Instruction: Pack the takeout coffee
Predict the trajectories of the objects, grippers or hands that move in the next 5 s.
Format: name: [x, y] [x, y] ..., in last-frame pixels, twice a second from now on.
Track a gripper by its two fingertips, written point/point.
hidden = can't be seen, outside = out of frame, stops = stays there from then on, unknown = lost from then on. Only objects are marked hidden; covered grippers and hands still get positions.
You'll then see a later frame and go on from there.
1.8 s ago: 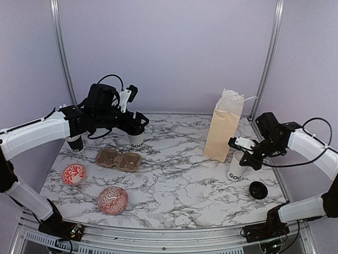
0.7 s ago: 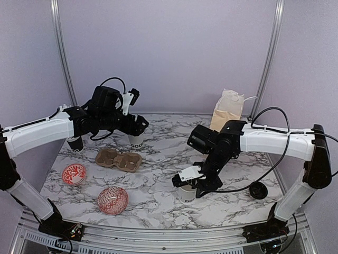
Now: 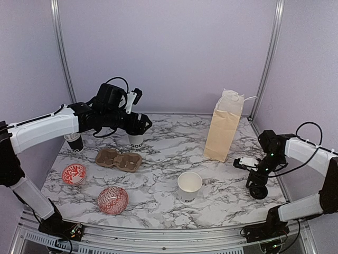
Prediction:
black plastic cup lid: [258, 190] [258, 190] [257, 189] [256, 185] [255, 185] [255, 185] [248, 173] [220, 137] [213, 133] stops
robot's left gripper: [133, 119]/[151, 125] [127, 120]/[146, 126] [120, 112]/[140, 119] [123, 113]/[142, 120] [129, 115]/[146, 123] [130, 115]/[147, 123] [131, 115]/[147, 124] [153, 116]/[163, 132] [189, 118]/[199, 140] [200, 120]/[210, 143] [208, 123]/[217, 146]
robot's right gripper: [247, 186]/[249, 180] [255, 196]/[257, 188] [254, 197]/[256, 191] [253, 192]/[254, 189] [250, 192]/[253, 184] [252, 193]/[254, 189] [246, 182]/[247, 181] [220, 147]/[219, 145] [218, 144]/[217, 142] stops

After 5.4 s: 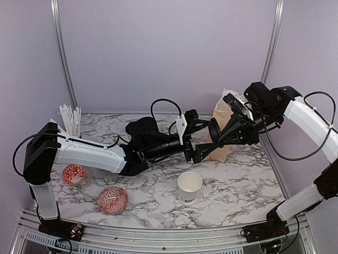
black plastic cup lid: [214, 131] [208, 138] [197, 150] [187, 163] [187, 171] [187, 177] [189, 178] [191, 176] [191, 178] [191, 180] [191, 181]
robot's left gripper: [210, 124]/[219, 145] [198, 129]/[208, 147] [183, 143]/[193, 158] [175, 154]/[185, 170] [181, 164]/[190, 180] [181, 170]/[189, 186] [182, 171]/[190, 186] [186, 168]/[194, 184] [185, 171]/[193, 187] [186, 173]/[193, 188] [185, 169]/[195, 189]
robot's right gripper: [219, 143]/[217, 141] [228, 142]/[223, 132] [217, 158]/[218, 151] [211, 161]/[211, 156] [211, 165]/[212, 159] [211, 164]/[212, 159] [212, 166]/[212, 160] stops

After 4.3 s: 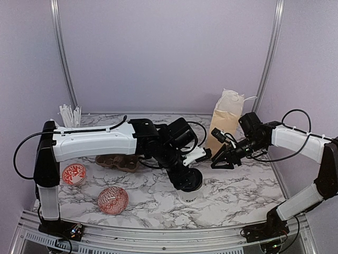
white paper coffee cup: [190, 187] [191, 188] [191, 188] [191, 188] [191, 188] [192, 188] [192, 187] [192, 187] [189, 188] [179, 189] [174, 187]
black plastic cup lid: [191, 180] [191, 181] [192, 181] [192, 182] [192, 182] [192, 181] [192, 181] [192, 181] [190, 182] [179, 183] [174, 182]
robot's left gripper: [185, 172]/[193, 188] [185, 170]/[195, 190] [176, 156]/[192, 174] [170, 168]/[189, 175] [175, 170]/[192, 174] [177, 176]/[192, 180] [179, 177]/[192, 179] [180, 177]/[192, 179] [178, 178]/[189, 180] [166, 180]/[177, 182] [157, 175]/[171, 177]
robot's right gripper: [212, 166]/[213, 161] [212, 168]/[213, 162] [211, 166]/[212, 162] [204, 176]/[204, 174] [204, 172]/[205, 170] [204, 170]/[206, 169] [204, 174]/[205, 175] [204, 175]/[205, 175] [200, 177]/[201, 178] [188, 180]/[188, 180] [186, 173]/[187, 174]

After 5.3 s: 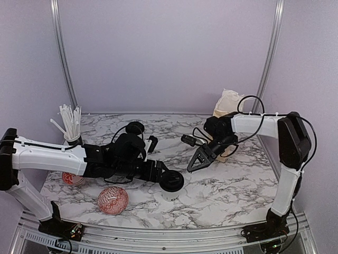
robot's left gripper: [153, 170]/[169, 173] [145, 166]/[156, 168] [140, 173]/[151, 175] [142, 172]/[154, 173] [148, 173]/[157, 172] [149, 175]/[158, 173] [151, 176]/[158, 175] [150, 178]/[156, 177] [149, 176]/[157, 175] [137, 138]/[158, 145] [107, 80]/[135, 88]
robot's right gripper: [189, 170]/[189, 171] [192, 191]/[192, 189] [184, 169]/[184, 168] [190, 168]/[191, 167] [184, 183]/[185, 182] [181, 181]/[182, 181] [180, 183]/[181, 183] [179, 183]/[181, 184] [180, 178]/[181, 177] [190, 153]/[189, 149] [199, 131]/[197, 111]

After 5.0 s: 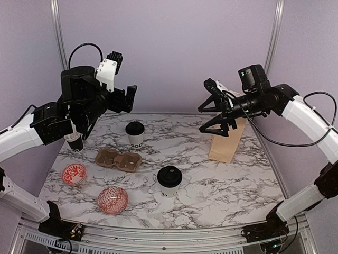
white paper coffee cup: [170, 182] [170, 182] [170, 181] [170, 180] [167, 150] [170, 137] stops
black plastic cup lid: [170, 176] [170, 176] [170, 175] [170, 174] [167, 143] [170, 130] stops
robot's left gripper: [109, 80]/[136, 89] [107, 106]/[131, 115] [111, 101]/[136, 108] [112, 102]/[137, 111] [113, 102]/[137, 112] [113, 102]/[137, 111] [114, 102]/[138, 112] [117, 105]/[141, 115] [141, 119]/[158, 133] [149, 124]/[166, 140] [146, 120]/[164, 136]
robot's right gripper: [200, 130]/[199, 111] [177, 166]/[173, 146] [174, 179]/[169, 159] [171, 181]/[167, 165] [167, 146]/[169, 134] [167, 136]/[172, 126] [165, 125]/[172, 111] [225, 89]/[237, 78] [260, 90]/[272, 86] [252, 127]/[260, 124] [228, 142]/[231, 132]

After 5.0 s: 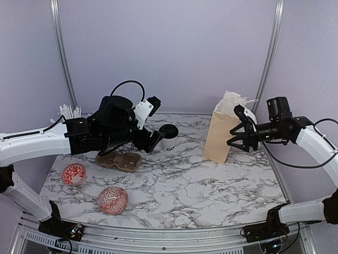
brown paper bag with handles: [224, 128] [224, 128] [224, 128] [224, 128] [220, 132] [210, 145] [213, 154] [216, 157] stops
robot's left gripper: [146, 120]/[164, 136] [146, 120]/[164, 136] [145, 120]/[163, 136] [145, 119]/[163, 135] [144, 119]/[163, 135] [144, 119]/[163, 135] [159, 118]/[175, 129] [186, 128]/[200, 131] [179, 126]/[194, 131] [159, 128]/[175, 137] [153, 128]/[169, 138]
robot's right gripper: [228, 142]/[231, 132] [247, 106]/[252, 95] [255, 101]/[264, 92] [254, 103]/[258, 97] [243, 106]/[243, 106] [236, 115]/[236, 115] [233, 119]/[233, 118] [233, 121]/[233, 117] [232, 109]/[232, 95] [221, 108]/[227, 98] [228, 114]/[235, 103]

